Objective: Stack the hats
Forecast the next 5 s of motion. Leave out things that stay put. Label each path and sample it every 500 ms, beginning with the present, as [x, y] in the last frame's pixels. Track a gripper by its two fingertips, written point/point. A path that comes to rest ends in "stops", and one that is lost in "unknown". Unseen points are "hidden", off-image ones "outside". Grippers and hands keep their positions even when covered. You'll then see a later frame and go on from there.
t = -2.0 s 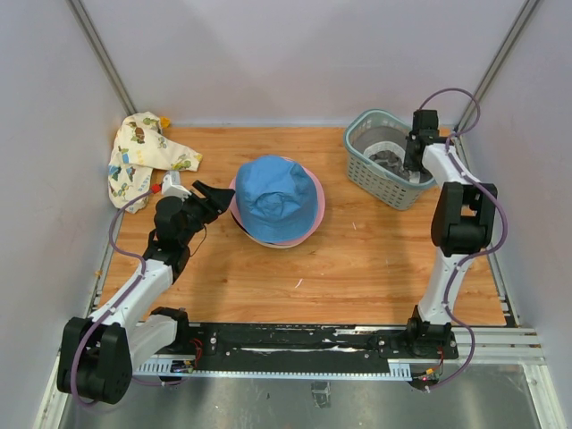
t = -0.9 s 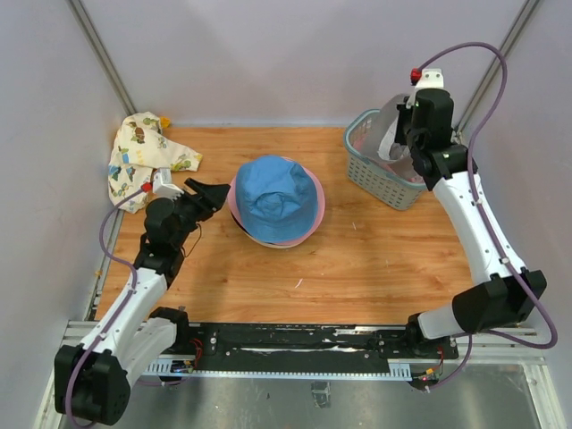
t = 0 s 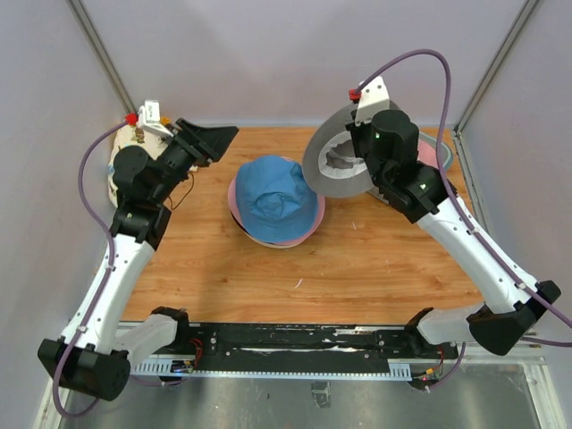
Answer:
grey bucket hat: [348, 149] [339, 152] [330, 154] [332, 150] [334, 145] [335, 141] [337, 138] [339, 133] [325, 131] [312, 130] [299, 130]
robot's left gripper: [224, 131]/[236, 127] [283, 124]/[293, 126] [308, 125]/[319, 135] [322, 135]/[333, 148] [333, 136]/[349, 152] [343, 140]/[348, 144] [328, 135]/[335, 139] [301, 118]/[301, 118] [284, 97]/[284, 97] [280, 83]/[280, 83] [262, 104]/[262, 104]
robot's right gripper: [362, 124]/[362, 124] [343, 123]/[344, 123] [342, 115]/[343, 115] [341, 114]/[341, 113] [340, 110]/[341, 109] [343, 107]/[344, 107] [348, 106]/[349, 106] [377, 110]/[378, 110] [358, 117]/[359, 117] [344, 118]/[345, 117] [329, 129]/[329, 129]

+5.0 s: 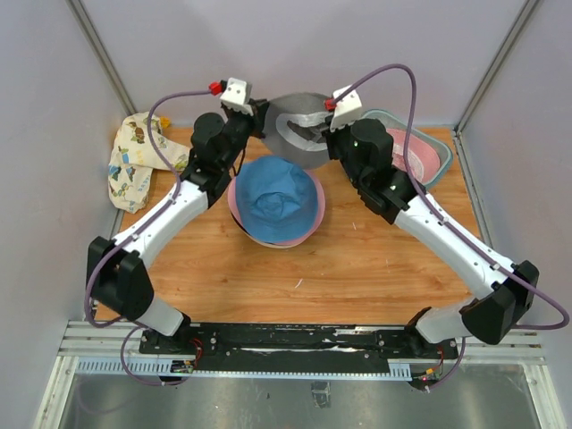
grey bucket hat: [300, 130] [288, 133] [304, 153] [314, 166] [311, 168] [309, 169] [309, 169] [308, 169] [309, 169] [311, 169] [315, 170]
robot's left gripper: [265, 99]/[265, 99] [236, 127]/[236, 127] [219, 157]/[219, 157] [223, 169]/[223, 169] [238, 152]/[248, 155] [251, 164]/[266, 173] [266, 168]/[281, 181] [261, 161]/[276, 175] [266, 156]/[282, 172] [263, 151]/[282, 172] [280, 151]/[288, 162]
robot's right gripper: [331, 125]/[332, 125] [309, 156]/[309, 156] [307, 181]/[308, 181] [307, 187]/[307, 187] [291, 192]/[291, 192] stops

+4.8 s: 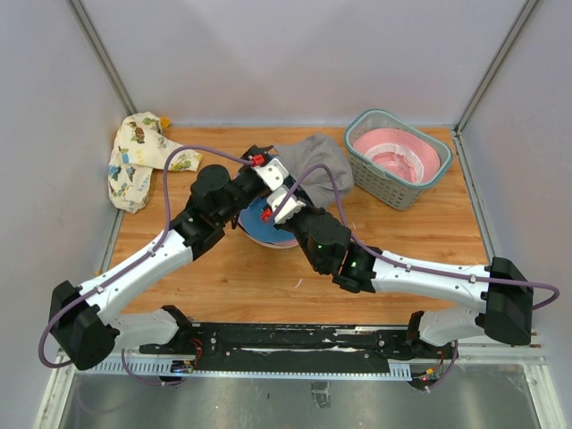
grey bucket hat: [314, 169] [317, 172] [319, 173] [308, 168] [289, 173] [280, 177] [277, 180] [275, 182] stops
robot's left gripper: [274, 148]/[289, 167] [283, 161]/[283, 161] [248, 141]/[248, 141] [252, 147]/[255, 149] [226, 171]/[228, 171] [206, 181]/[212, 178] [196, 184]/[207, 177] [189, 188]/[204, 179] [200, 181]/[224, 174] [203, 176]/[227, 169] [210, 177]/[233, 172]
robot's right gripper: [288, 190]/[288, 190] [288, 190]/[288, 190] [288, 188]/[289, 187] [271, 164]/[271, 164] [243, 189]/[243, 189] [232, 199]/[233, 197] [224, 212]/[234, 196] [219, 224]/[229, 208] [225, 238]/[234, 222] [226, 248]/[234, 232] [232, 258]/[240, 241]

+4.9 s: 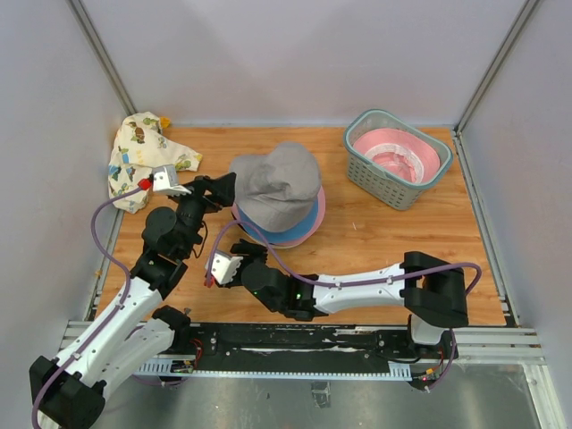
grey bucket hat: [276, 185] [276, 186] [275, 191] [275, 193] [275, 193] stops
robot's left gripper: [208, 176]/[232, 171] [229, 177]/[236, 176] [233, 179]/[233, 179] [233, 182]/[233, 182] [233, 188]/[233, 188] [233, 191]/[233, 191] [234, 192]/[234, 192] [235, 191]/[235, 191] [236, 192]/[236, 192] [238, 194]/[238, 194] [240, 196]/[240, 196]
robot's right gripper: [230, 257]/[239, 240] [242, 268]/[253, 251] [279, 266]/[296, 251] [327, 229]/[350, 221] [336, 188]/[358, 187] [319, 173]/[335, 175] [313, 170]/[326, 174] [308, 171]/[317, 176] [310, 174]/[310, 174] [310, 178]/[311, 178] [311, 181]/[311, 181]

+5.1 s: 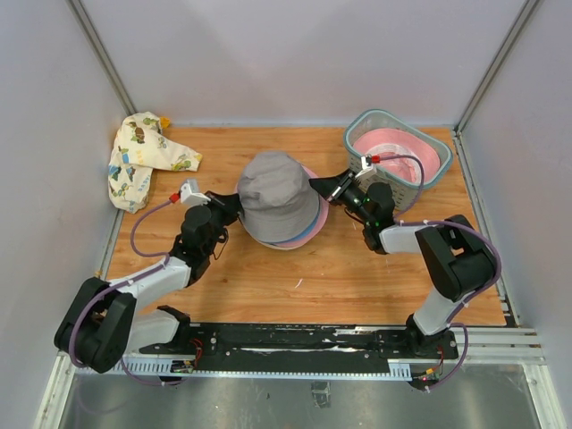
robot's left gripper: [240, 195]/[240, 195] [242, 203]/[242, 203] [257, 214]/[257, 214] [238, 232]/[246, 227] [215, 214]/[228, 204] [218, 191]/[228, 183] [235, 182]/[240, 176] [239, 183]/[243, 178] [237, 184]/[241, 178] [242, 184]/[243, 182] [242, 185]/[243, 185]
robot's right gripper: [311, 181]/[311, 181] [307, 170]/[307, 170] [299, 158]/[301, 159] [308, 156]/[319, 161] [334, 175]/[345, 182] [336, 198]/[343, 206] [332, 195]/[338, 203] [321, 200]/[326, 207] [321, 199]/[326, 207] [320, 200]/[324, 206] [320, 205]/[320, 205]

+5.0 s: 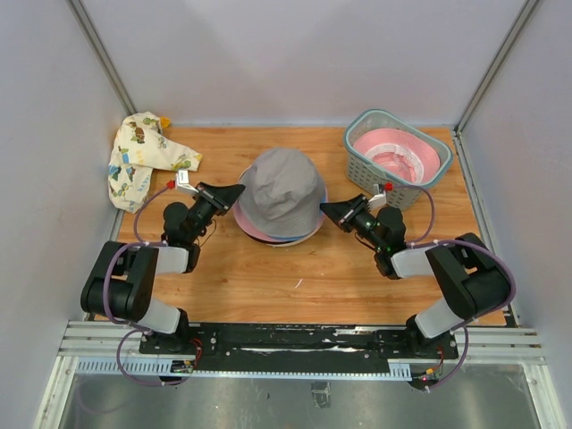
robot's left gripper: [242, 185]/[242, 185] [241, 189]/[241, 189] [241, 193]/[241, 193] [242, 194]/[242, 194] [243, 194]/[243, 194] [243, 195]/[243, 195] [243, 195]/[243, 195] [243, 195]/[243, 195] [227, 202]/[238, 196] [217, 202]/[230, 195] [217, 198]/[230, 191]
robot's right gripper: [320, 205]/[320, 205] [320, 207]/[322, 209] [332, 203]/[338, 208] [328, 203]/[334, 209] [323, 196]/[328, 201] [319, 195]/[321, 197] [316, 198]/[316, 198] [313, 198]/[314, 199] [322, 186]/[334, 191] [372, 143]/[396, 150] [378, 149]/[403, 154]

